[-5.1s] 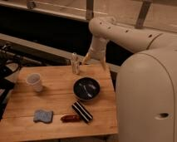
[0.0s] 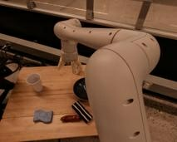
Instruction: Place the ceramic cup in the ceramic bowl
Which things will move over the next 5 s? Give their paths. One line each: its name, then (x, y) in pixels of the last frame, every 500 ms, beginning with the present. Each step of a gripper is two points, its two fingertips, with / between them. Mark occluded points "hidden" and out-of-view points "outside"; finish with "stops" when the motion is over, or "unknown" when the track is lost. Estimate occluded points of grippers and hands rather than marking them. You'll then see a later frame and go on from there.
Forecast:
robot's right gripper: (62, 71)/(81, 70) (49, 70)/(70, 70) (44, 72)/(64, 72) (42, 73)/(63, 72) (37, 74)/(58, 72) (34, 75)/(55, 73) (34, 74)/(54, 73) (30, 76)/(50, 76) (29, 76)/(49, 76) (30, 79)/(49, 79) (29, 81)/(48, 81)

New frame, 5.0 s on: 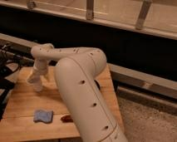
white cup: (35, 82) (37, 81) (39, 79) (41, 78) (43, 76) (45, 75) (47, 73) (49, 72) (51, 70) (53, 69) (55, 67)
robot's right gripper: (29, 81)/(48, 81) (35, 79)/(53, 81) (39, 81)/(52, 83) (45, 82)/(47, 82) (45, 79)/(46, 79) (43, 76)/(44, 76) (42, 73)/(43, 73) (39, 72)/(40, 72) (35, 75)/(36, 75) (38, 75)/(39, 75) (60, 70)/(61, 70)

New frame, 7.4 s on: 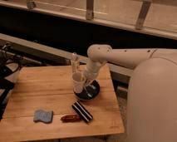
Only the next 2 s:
white cup: (78, 82) (78, 83) (77, 84) (80, 82) (84, 80)
robot's right gripper: (85, 85)/(86, 85) (84, 86)/(85, 86) (80, 85)/(87, 89) (79, 83)/(89, 88) (90, 80)/(91, 81)

